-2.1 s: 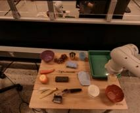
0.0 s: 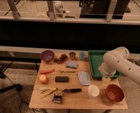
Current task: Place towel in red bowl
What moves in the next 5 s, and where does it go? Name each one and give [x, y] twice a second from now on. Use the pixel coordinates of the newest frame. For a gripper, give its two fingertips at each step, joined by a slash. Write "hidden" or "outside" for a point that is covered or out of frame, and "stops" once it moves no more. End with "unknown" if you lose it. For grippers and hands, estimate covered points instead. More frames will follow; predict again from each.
robot's right gripper: [104, 85]/[99, 69] [99, 87]/[94, 71] [92, 89]/[86, 74] [91, 84]/[85, 69] [89, 80]/[85, 66] [88, 81]/[84, 66] [88, 82]/[84, 69] [88, 83]/[83, 70] [88, 84]/[82, 72] [88, 85]/[82, 73] [88, 86]/[82, 74]

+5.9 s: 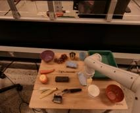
light blue towel: [84, 78] [84, 79] [84, 79] [84, 79] [84, 80] [87, 80] [89, 80] [92, 81] [95, 81] [97, 82] [100, 82]
robot's right gripper: [87, 85]/[82, 73] [87, 84]/[81, 72] [87, 85]/[81, 73] [86, 84]/[81, 74] [85, 81]/[83, 77] [84, 79]/[84, 78] [86, 78]/[86, 77] [89, 76]/[89, 75] [92, 76]/[92, 75] [94, 76]/[94, 75] [97, 76]/[97, 75]

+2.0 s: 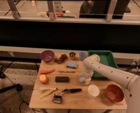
light blue towel: [84, 80] [87, 80] [89, 80] [92, 81] [95, 81] [97, 82] [100, 82] [102, 83] [105, 83] [107, 84] [110, 84]
robot's right gripper: [85, 81]/[83, 77] [84, 79]/[84, 78] [86, 78]/[86, 77] [89, 76]/[89, 75] [92, 76]/[92, 75] [94, 76]/[94, 75] [97, 76]/[97, 75] [100, 78]/[100, 77] [105, 80]/[105, 79] [108, 83]/[108, 82] [111, 85]/[111, 84]

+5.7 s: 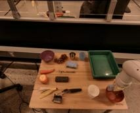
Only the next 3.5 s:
light blue towel: [112, 87] [112, 88] [113, 88] [114, 88] [115, 88] [115, 88] stops
robot's right gripper: [114, 88]/[114, 87] [115, 86]/[114, 85] [117, 88]/[117, 86] [118, 88]/[117, 87] [118, 89]/[117, 88] [118, 89]/[118, 88] stops

